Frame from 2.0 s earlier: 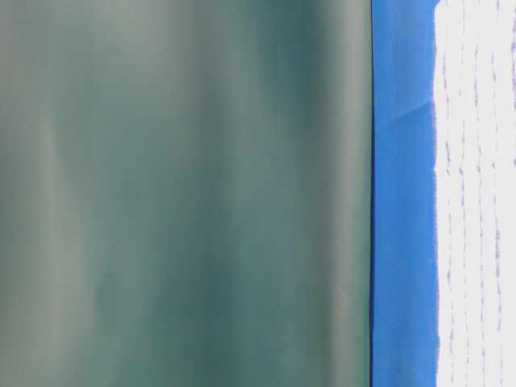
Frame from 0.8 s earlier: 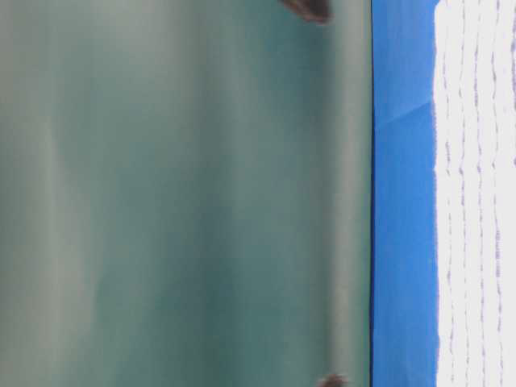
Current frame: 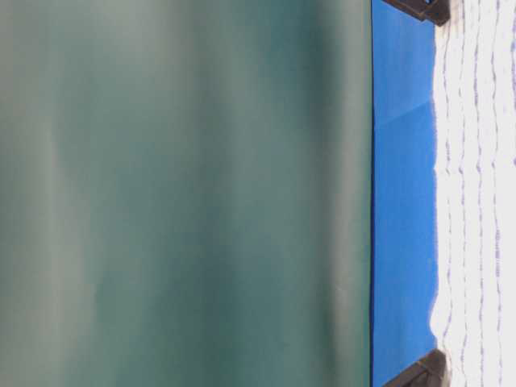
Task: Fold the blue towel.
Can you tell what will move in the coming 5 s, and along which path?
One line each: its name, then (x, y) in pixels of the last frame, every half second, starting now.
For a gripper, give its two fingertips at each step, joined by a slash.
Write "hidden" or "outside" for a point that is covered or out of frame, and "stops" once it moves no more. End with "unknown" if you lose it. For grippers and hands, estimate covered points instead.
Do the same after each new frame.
white towel with blue stripes: (477, 193) (476, 193) (469, 191) (466, 194) (484, 217) (502, 240) (512, 225) (513, 181) (513, 181) (511, 170) (507, 142)
left gripper: (443, 355)/(438, 350) (440, 355)/(434, 349) (425, 362)/(418, 356) (414, 368)/(406, 361) outside outside outside outside outside outside outside
right gripper: (448, 19)/(441, 25) (442, 19)/(435, 26) (418, 17)/(410, 24) (399, 16)/(391, 23) outside outside outside outside outside outside outside

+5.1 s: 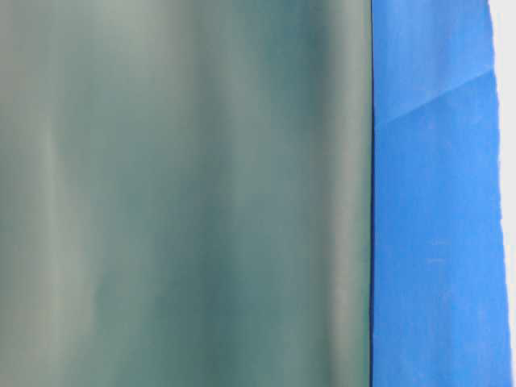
white towel with blue stripes: (506, 137) (504, 185) (440, 189) (430, 201) (423, 199) (423, 144) (423, 90) (417, 56) (438, 75) (463, 130) (468, 146)
left gripper: outside outside outside outside (325, 311)/(312, 301) (343, 181)/(331, 175) (362, 51)/(349, 49) (364, 0)/(350, 0) (413, 21)/(398, 14) (439, 91)/(421, 83) (458, 119)/(440, 111)
right gripper: outside outside outside outside (318, 44)/(311, 52) (308, 82)/(302, 89) (297, 121)/(292, 125) (290, 106)/(285, 110) (297, 118)/(292, 123) (321, 167)/(316, 173) (336, 185)/(331, 191)

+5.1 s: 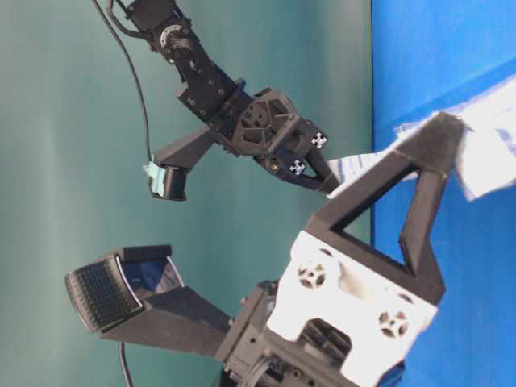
white towel with blue stripes: (468, 147) (448, 168) (463, 182) (463, 182) (463, 182) (463, 182) (463, 182) (463, 182) (463, 182) (462, 182) (457, 182)
left gripper: (461, 122)/(443, 114) (514, 145)/(514, 139) (457, 211)/(428, 195) (340, 258)/(323, 242) (322, 308)/(306, 301) (321, 350)/(308, 344) (324, 328)/(313, 323) (341, 266)/(333, 262) (390, 229)/(384, 224) (407, 223)/(401, 218) (400, 222)/(393, 216)
right gripper: (339, 186)/(333, 193) (348, 188)/(343, 194) (341, 191)/(335, 197) (314, 125)/(307, 132) (298, 38)/(288, 45) (295, 1)/(284, 8) (316, 30)/(309, 37) (339, 96)/(333, 102) (397, 136)/(392, 142) (408, 135)/(403, 141) (401, 135)/(395, 142)

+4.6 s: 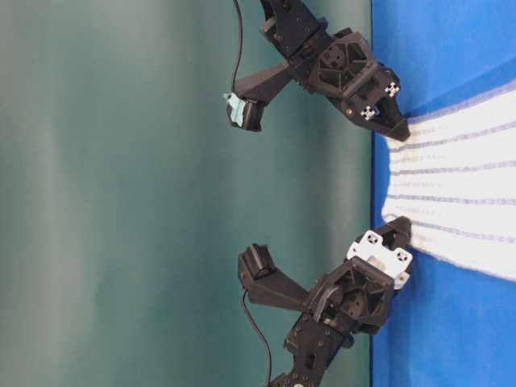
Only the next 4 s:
white towel with blue stripes: (461, 182) (456, 182) (450, 183) (460, 175) (479, 164) (485, 166) (489, 179) (490, 183) (490, 185)
left gripper: (410, 223)/(404, 217) (397, 221)/(390, 216) (390, 226)/(383, 220) (435, 239)/(424, 232) (506, 253)/(492, 244) (514, 259)/(514, 251) (514, 286)/(509, 273) (438, 329)/(421, 303) (395, 353)/(373, 320)
right gripper: (409, 135)/(404, 141) (398, 136)/(393, 142) (391, 134)/(385, 141) (426, 111)/(418, 120) (484, 77)/(475, 88) (509, 72)/(497, 84) (514, 63)/(511, 84) (450, 25)/(430, 61) (414, 4)/(385, 48)

